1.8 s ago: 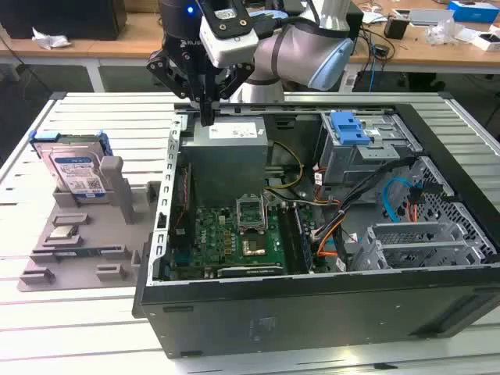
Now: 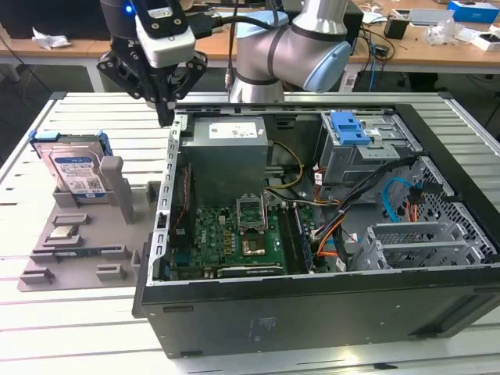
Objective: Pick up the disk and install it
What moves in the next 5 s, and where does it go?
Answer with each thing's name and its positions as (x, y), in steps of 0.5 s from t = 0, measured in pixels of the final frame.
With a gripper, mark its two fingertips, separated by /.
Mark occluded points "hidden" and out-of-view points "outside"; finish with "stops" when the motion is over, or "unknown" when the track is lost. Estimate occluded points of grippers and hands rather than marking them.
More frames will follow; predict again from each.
gripper: (172, 123)/(172, 123) (158, 122)/(157, 122) (150, 122)/(149, 122) (139, 122)/(138, 122) (131, 122)/(130, 122) (123, 122)/(123, 122) (111, 122)/(111, 122) (103, 122)/(102, 122) (94, 122)/(94, 122) (82, 122)/(81, 122) (74, 122)/(74, 122)

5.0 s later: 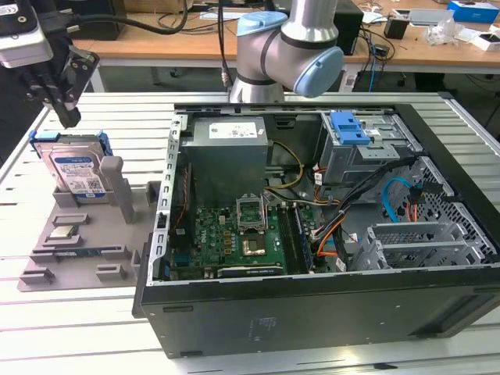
gripper: (74, 122)/(74, 122) (65, 122)/(64, 122) (56, 122)/(56, 122) (48, 122)/(48, 122) (37, 122)/(36, 122) (29, 122)/(28, 122) (21, 122)/(21, 122) (12, 122)/(12, 122) (5, 122)/(4, 122) outside outside

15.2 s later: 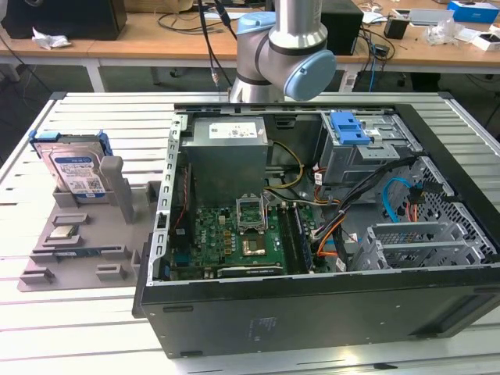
gripper: outside outside outside outside outside outside outside outside outside outside (9, 107)/outside

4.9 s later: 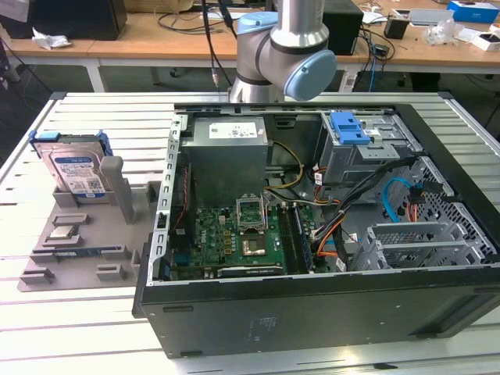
gripper: (7, 107)/outside (17, 110)/outside (29, 115)/(13, 137) (37, 116)/(23, 137) (47, 117)/(34, 138) (53, 120)/(40, 141) (58, 123)/(47, 144) (62, 129)/(52, 149) (67, 135)/(58, 155) (70, 140)/(62, 160) (73, 143)/(66, 163)

